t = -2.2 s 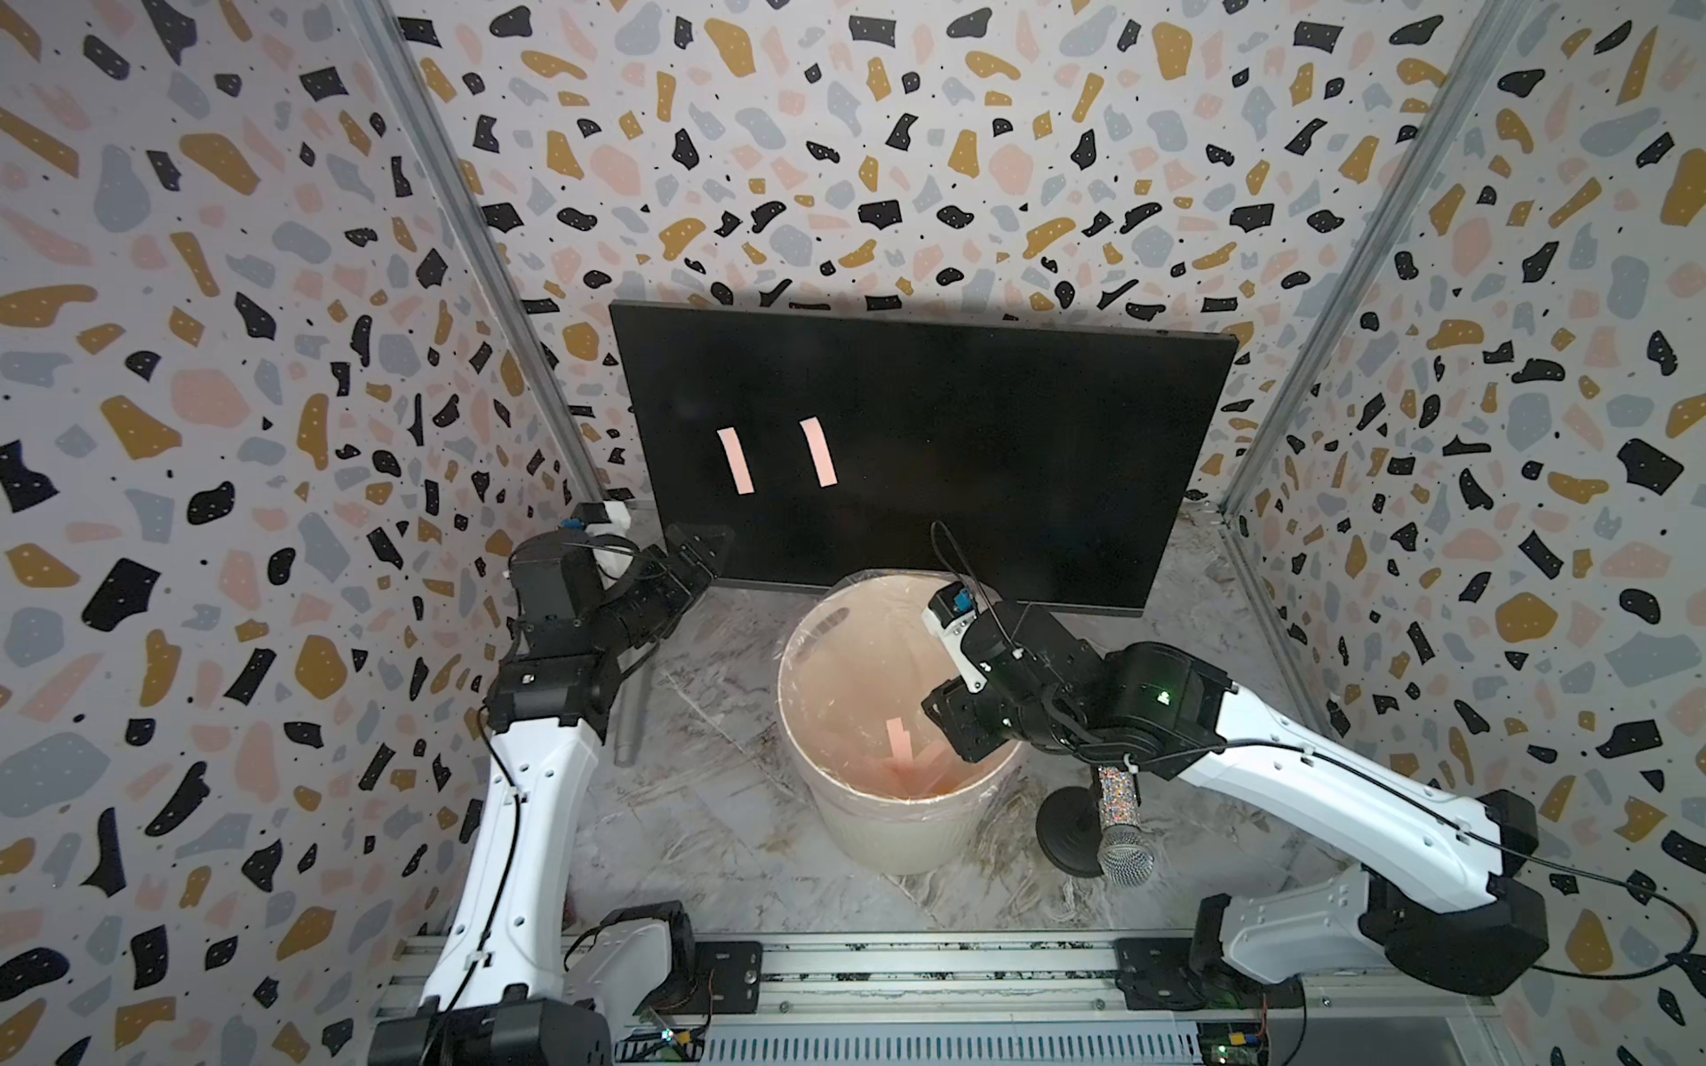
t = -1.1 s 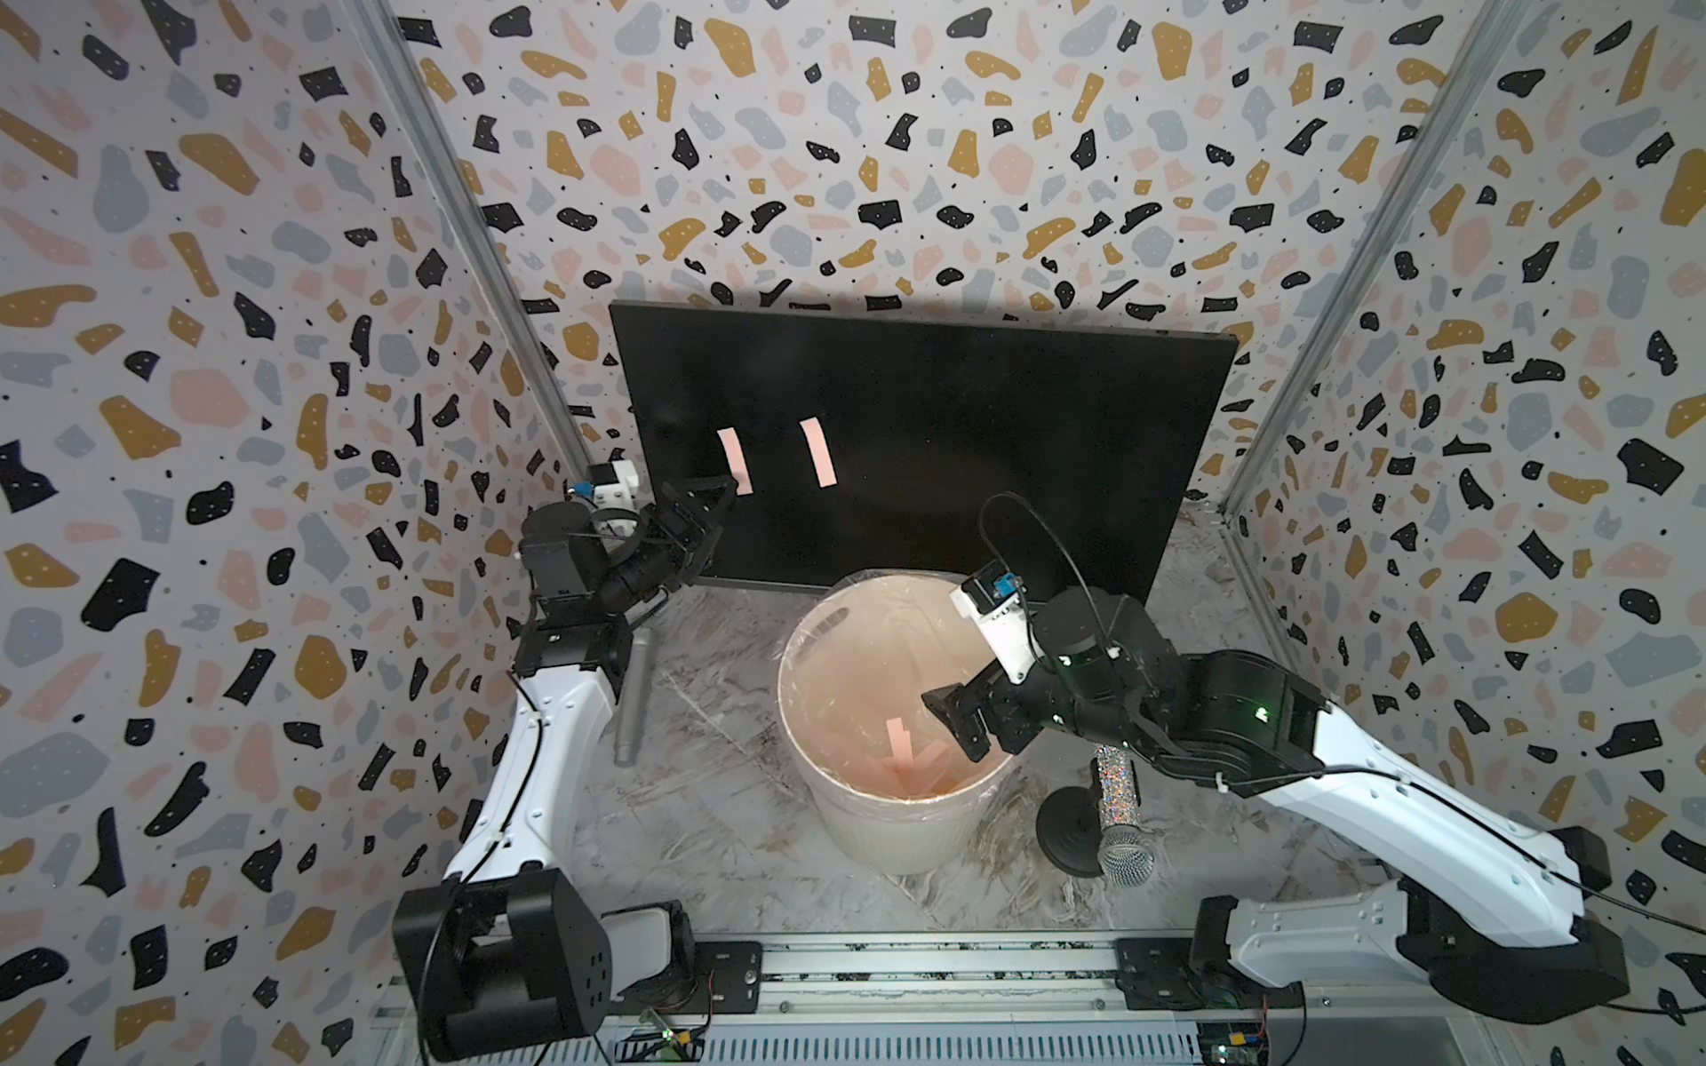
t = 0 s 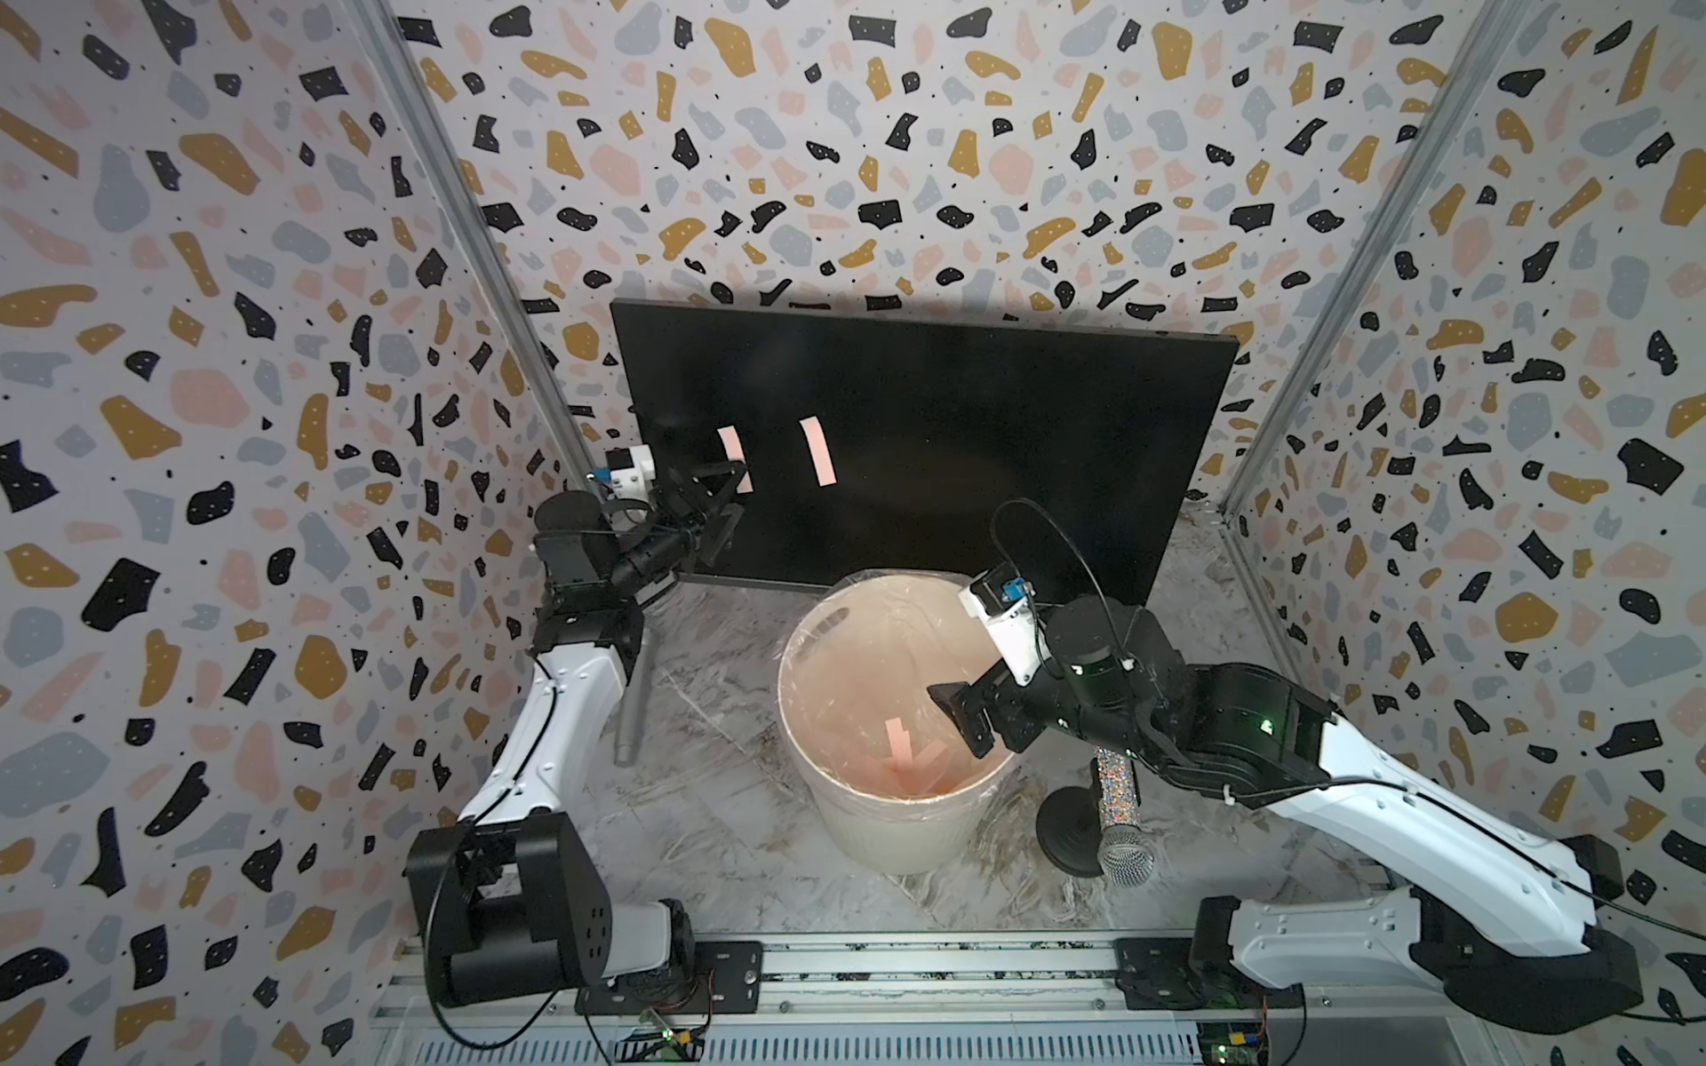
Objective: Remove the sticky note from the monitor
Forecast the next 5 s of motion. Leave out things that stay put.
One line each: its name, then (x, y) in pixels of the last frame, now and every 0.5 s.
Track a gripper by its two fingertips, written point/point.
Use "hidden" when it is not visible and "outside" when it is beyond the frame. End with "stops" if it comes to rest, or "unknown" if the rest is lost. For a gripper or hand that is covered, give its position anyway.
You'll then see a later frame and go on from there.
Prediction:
pink sticky note: (736, 461) (736, 461) (736, 458) (733, 458) (733, 470) (741, 493) (808, 560) (859, 635) (891, 695) (921, 751) (928, 762)
left gripper: (746, 469)/(738, 506) (749, 461)/(744, 496) (749, 469)/(746, 485) (746, 477)/(744, 488) (748, 485)/(746, 496) (757, 509)/(754, 520) (815, 585)/(812, 593) (861, 659)/(858, 669) (883, 703)/(879, 712) (900, 719)/(895, 729) (912, 692)/(907, 703)
right gripper: (928, 688)/(978, 754) (928, 688)/(978, 754) (930, 688)/(981, 754) (930, 690)/(981, 760) (934, 688)/(985, 758) (936, 688)/(986, 757) (951, 679)/(1000, 752) (969, 671)/(1015, 747) stops

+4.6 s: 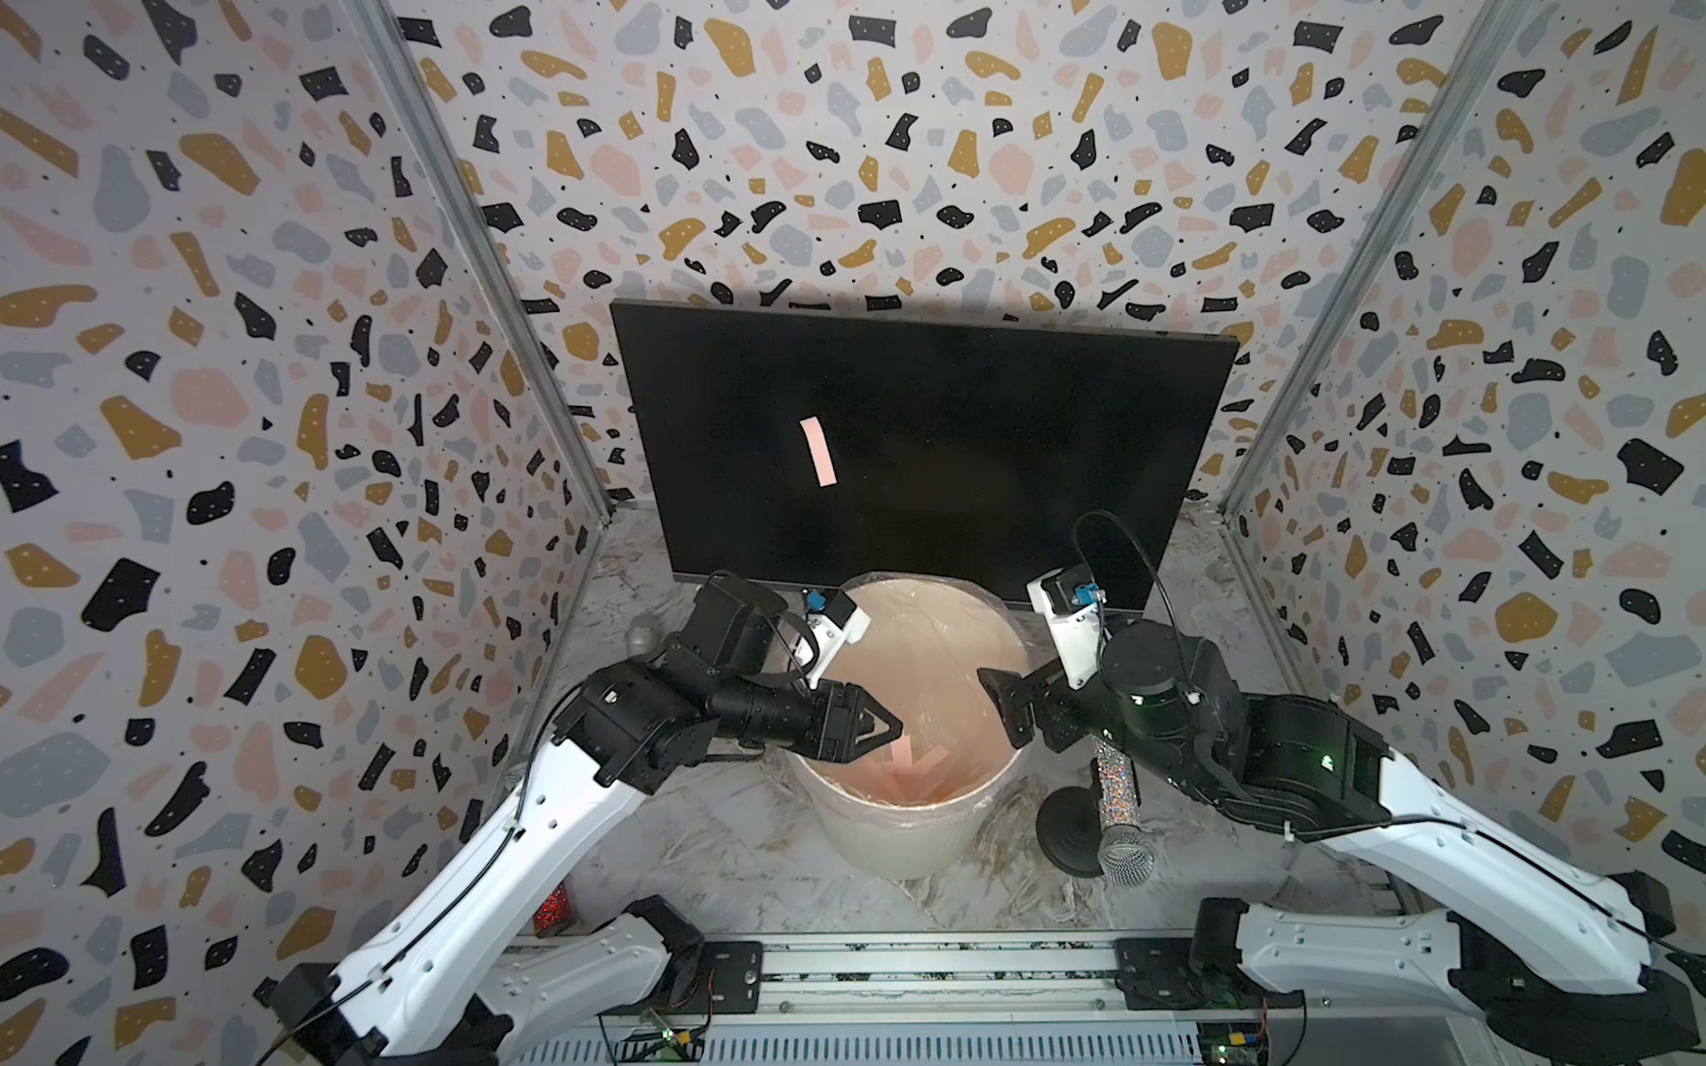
pink sticky note: (818, 450) (818, 450) (818, 450) (818, 450) (818, 450) (818, 450) (818, 450) (816, 445) (810, 448) (805, 462) (842, 517)
left gripper: (904, 722)/(898, 733) (914, 685)/(909, 696) (885, 586)/(880, 600) (852, 520)/(842, 536) (842, 479)/(830, 510) (840, 454)/(834, 488) (842, 450)/(834, 476) (837, 458)/(834, 469) (829, 469)/(826, 480) (826, 484)/(823, 494) (860, 547)/(857, 558)

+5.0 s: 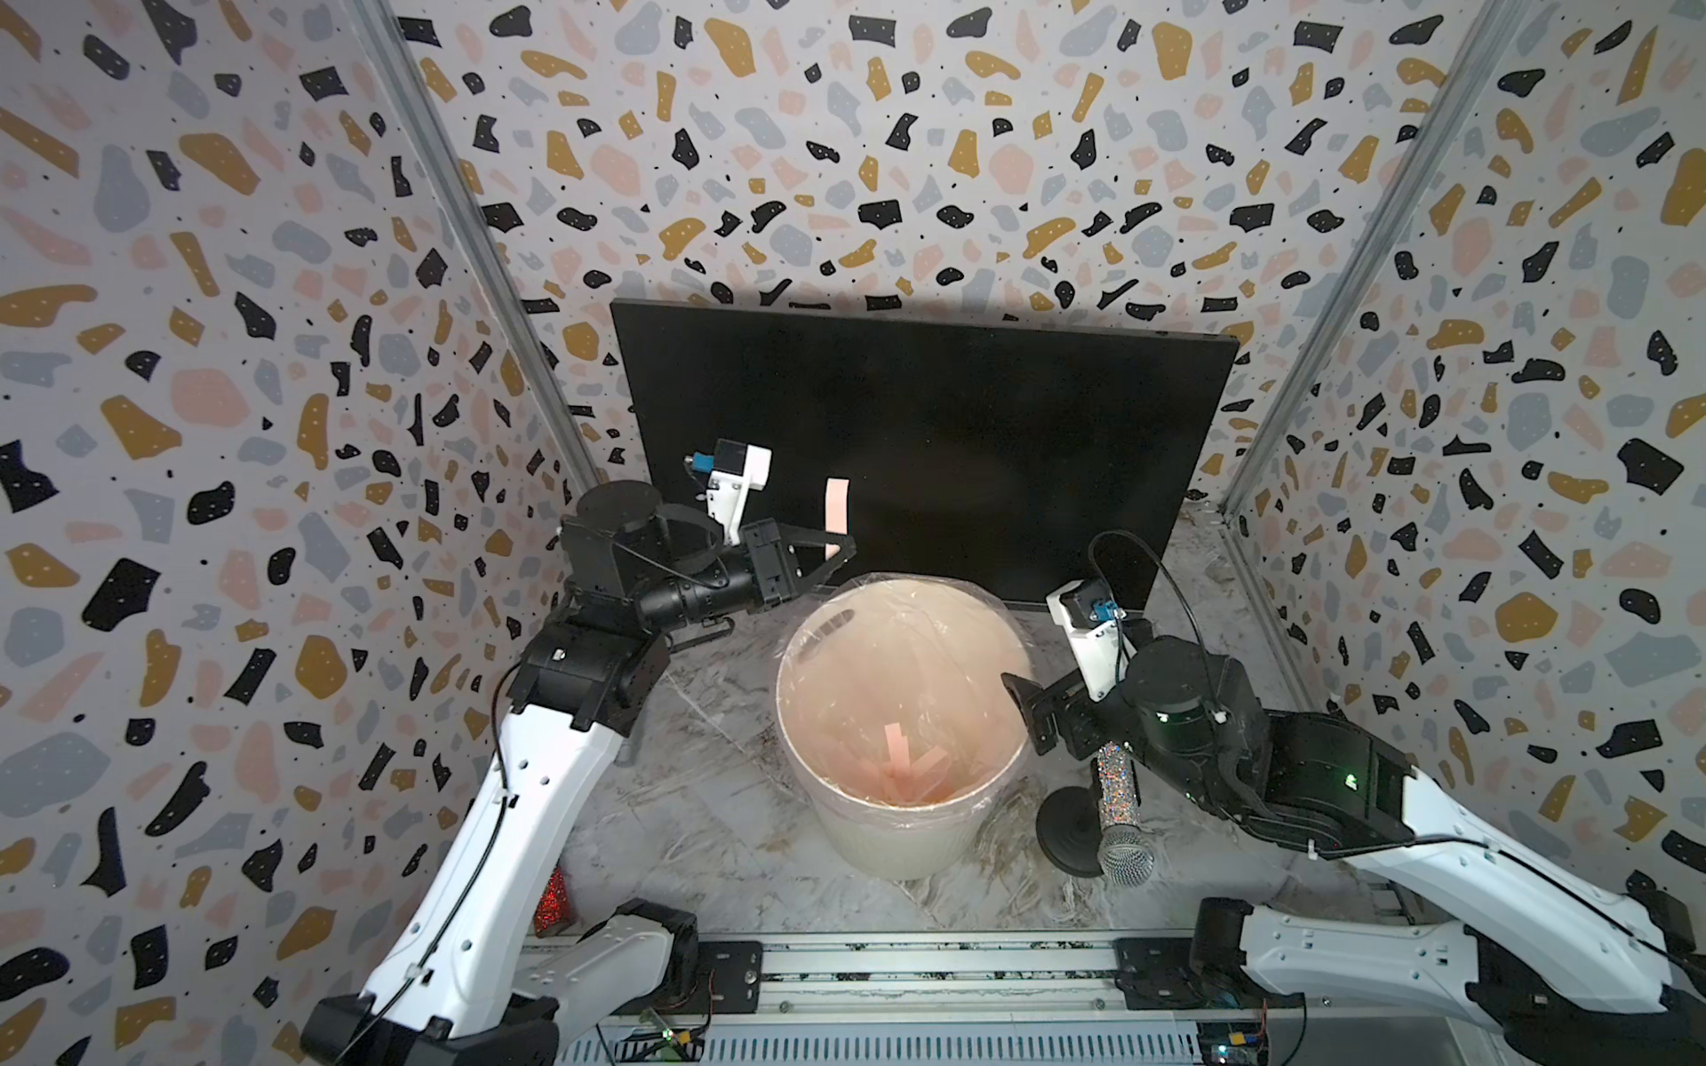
pink sticky note: (837, 512) (912, 600) (918, 660) (912, 691) (904, 766) stops
left gripper: (856, 541)/(853, 552) (920, 632)/(917, 642) (922, 689)/(919, 700) (915, 718)/(912, 726) (931, 721)/(925, 732) (946, 679)/(938, 691) (877, 576)/(866, 598) (738, 581)/(741, 629) (704, 640)/(712, 677) (726, 673)/(734, 708) (742, 674)/(749, 710)
right gripper: (1002, 674)/(1042, 754) (1005, 669)/(1045, 752) (1016, 667)/(1056, 749) (1018, 666)/(1058, 749) (1026, 667)/(1065, 752) (1053, 664)/(1085, 747) (1130, 634)/(1145, 714) (1208, 634)/(1218, 693) (1191, 672)/(1199, 720) (1144, 675)/(1155, 719) (1127, 669)/(1138, 714)

